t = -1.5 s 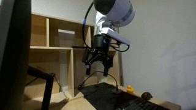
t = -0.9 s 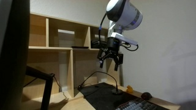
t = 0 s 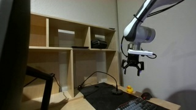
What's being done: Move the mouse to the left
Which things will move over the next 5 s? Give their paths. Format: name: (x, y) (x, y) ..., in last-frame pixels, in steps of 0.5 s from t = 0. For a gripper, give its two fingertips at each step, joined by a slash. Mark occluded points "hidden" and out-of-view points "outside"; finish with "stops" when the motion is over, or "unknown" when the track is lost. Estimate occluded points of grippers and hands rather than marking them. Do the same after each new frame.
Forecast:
black wired computer mouse: (147, 96) (147, 96) (147, 96) (147, 96) (147, 96) (147, 96) (147, 96) (148, 96) (148, 95) (152, 96) (151, 96)
gripper: (137, 75)/(125, 74) (139, 77)/(126, 76) (155, 81)/(143, 80) (154, 82)/(142, 81) (155, 89)/(143, 87) (154, 92)/(143, 89) (153, 97)/(143, 94) (154, 96)/(143, 93) (154, 99)/(143, 96) (158, 98)/(147, 96) (156, 98)/(147, 96)

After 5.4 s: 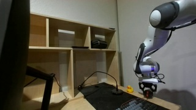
black wired computer mouse: (148, 94) (138, 80) (133, 82) (124, 83) (112, 90) (99, 100) hidden hidden hidden hidden hidden
gripper: (152, 95)/(144, 94) (142, 82)/(135, 81) (137, 84)/(129, 83) (124, 84)/(117, 82) (113, 91)/(104, 89) (104, 101)/(94, 100) outside outside outside outside outside

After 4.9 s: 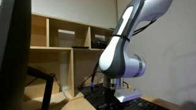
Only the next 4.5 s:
gripper: outside (121, 102)/(112, 104) (121, 94)/(113, 95) outside outside outside outside outside outside outside

